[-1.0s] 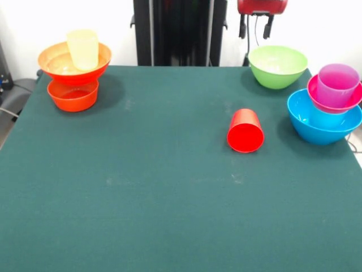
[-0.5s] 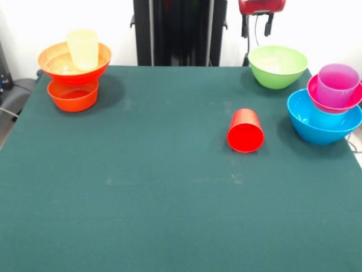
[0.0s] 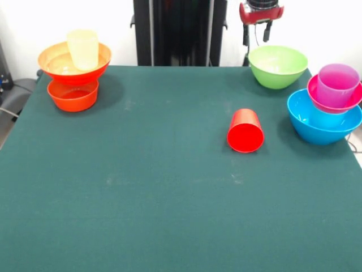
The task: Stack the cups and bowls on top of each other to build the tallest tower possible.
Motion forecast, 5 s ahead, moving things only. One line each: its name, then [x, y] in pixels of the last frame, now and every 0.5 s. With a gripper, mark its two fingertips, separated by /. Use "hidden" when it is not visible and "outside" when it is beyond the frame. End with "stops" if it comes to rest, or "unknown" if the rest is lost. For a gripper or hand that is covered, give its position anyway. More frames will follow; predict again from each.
green bowl: [278, 67] [276, 65] [279, 67] [280, 67] [280, 67] [280, 67] [280, 67] [280, 67] [276, 65] [256, 59] [247, 57]
gripper: [266, 42]/[251, 44] [254, 49]/[240, 51] [239, 51]/[225, 53] [234, 54]/[221, 56] [232, 55]/[217, 56] [230, 40]/[214, 39] [243, 41]/[227, 40] [261, 46]/[245, 47] [256, 60]/[241, 61] [235, 74]/[224, 74] [223, 74]/[223, 74]

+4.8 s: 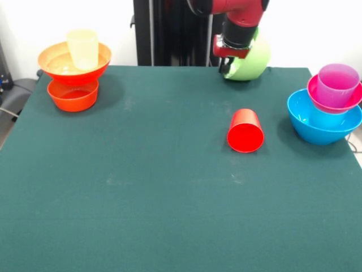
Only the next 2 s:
green bowl: [248, 57] [246, 57] [248, 56] [260, 55] hidden
gripper: [224, 75]/[224, 75] [222, 74]/[222, 74] [218, 73]/[218, 73] [218, 71]/[203, 69] [232, 70]/[215, 69]

